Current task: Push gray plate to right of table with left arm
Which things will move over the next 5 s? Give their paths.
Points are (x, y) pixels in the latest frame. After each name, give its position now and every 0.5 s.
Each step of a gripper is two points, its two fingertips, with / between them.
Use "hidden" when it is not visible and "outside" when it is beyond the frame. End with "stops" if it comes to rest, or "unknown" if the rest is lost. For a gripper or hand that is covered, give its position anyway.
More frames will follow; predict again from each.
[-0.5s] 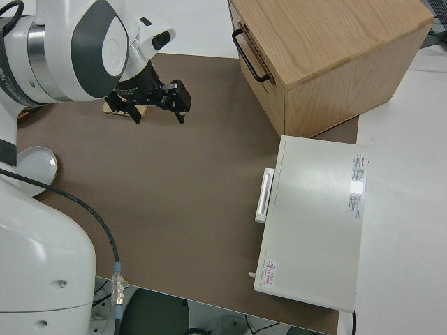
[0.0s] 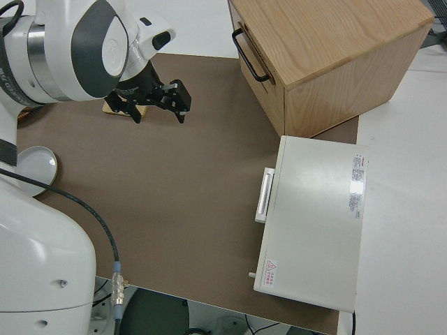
gray plate: (33, 172) (33, 172) (33, 172) (33, 172) (33, 172) (33, 172) (33, 172) (33, 172) (41, 172) (50, 173) (83, 180)
left gripper: outside outside outside outside outside outside (19, 174)/(4, 174) (18, 173)/(12, 174) (24, 173)/(20, 174) (33, 174)/(29, 174) (64, 181)/(60, 182)

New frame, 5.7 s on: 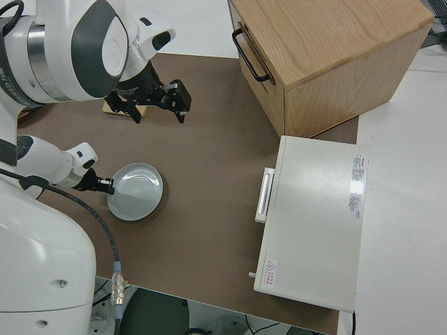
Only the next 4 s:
gray plate: (135, 192) (142, 194) (150, 197) (156, 199) stops
left gripper: (113, 193)/(110, 193) (119, 191)/(107, 192) (125, 190)/(105, 190) (121, 184)/(95, 185) (78, 164)/(52, 163) outside outside outside outside

